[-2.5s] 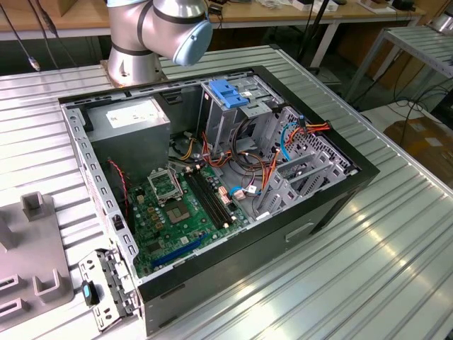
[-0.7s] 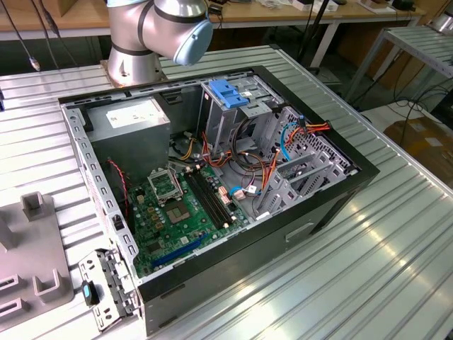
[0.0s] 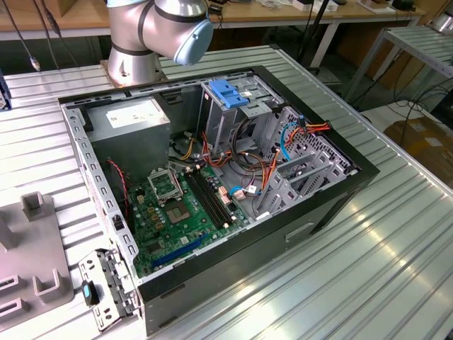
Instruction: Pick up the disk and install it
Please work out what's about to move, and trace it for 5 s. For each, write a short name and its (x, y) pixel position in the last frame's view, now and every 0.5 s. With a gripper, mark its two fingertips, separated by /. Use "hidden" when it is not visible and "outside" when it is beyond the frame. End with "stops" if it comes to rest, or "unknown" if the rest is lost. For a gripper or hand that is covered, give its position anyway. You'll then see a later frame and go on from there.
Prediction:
hard disk in blue caddy: (4, 92) (5, 88) (6, 83) (7, 80) (8, 76) (9, 72) (10, 69) (10, 66) (11, 63) (12, 61) (13, 59)

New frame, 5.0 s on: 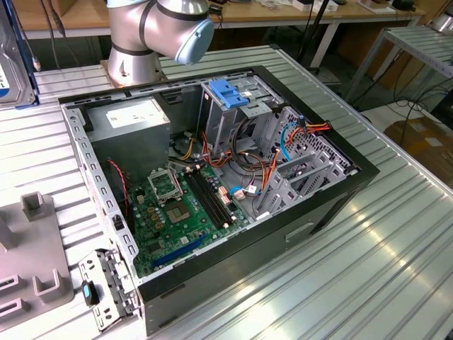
hard disk in blue caddy: (13, 59) (14, 57) (15, 56) (16, 55) (16, 55) (17, 54) (18, 53) (19, 53) stops

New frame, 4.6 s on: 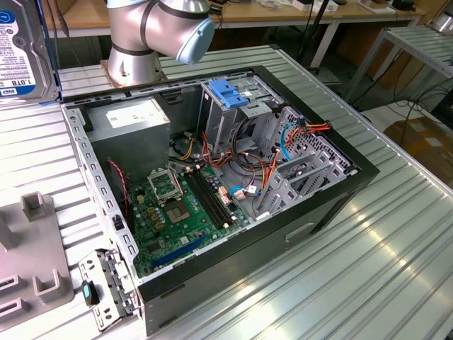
hard disk in blue caddy: (21, 52) (22, 51) (23, 51) (25, 51) (26, 50) (27, 50) (29, 49) (30, 49) (31, 49) stops

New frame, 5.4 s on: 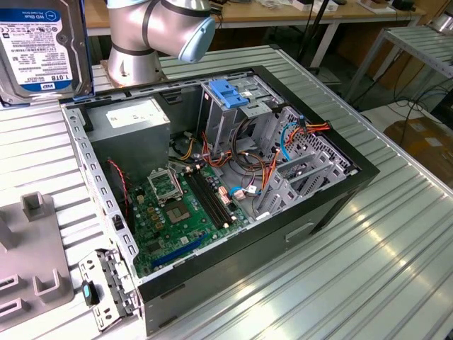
hard disk in blue caddy: (36, 47) (39, 47) (49, 46) (56, 45) (60, 45) (62, 45) (64, 45) (65, 46) (69, 46) (72, 47) (77, 46)
gripper: outside outside outside/(0, 21) (19, 6)/(23, 19) (24, 6)/(27, 19) (26, 6)/(30, 19) (28, 7)/(32, 20) (30, 7)/(34, 20) (32, 8)/(36, 21) (36, 8)/(40, 21) (41, 8)/(45, 21)

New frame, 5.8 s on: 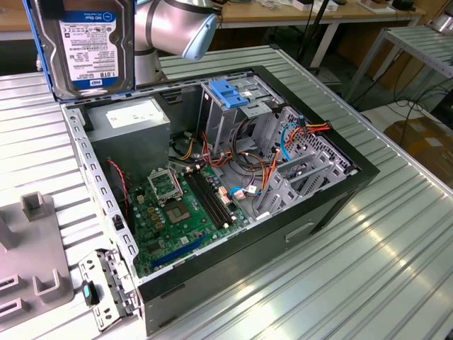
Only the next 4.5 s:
hard disk in blue caddy: (85, 45) (91, 45) (96, 45) (102, 44) (107, 44) (112, 43) (118, 43) (123, 42) (128, 42) (130, 41)
gripper: (51, 8)/(55, 20) (57, 7)/(62, 20) (63, 7)/(68, 20) (69, 7)/(75, 19) (75, 7)/(81, 19) (81, 7)/(87, 19) (87, 6)/(93, 18) (92, 6)/(99, 18) (99, 6)/(105, 18) (104, 6)/(111, 18)

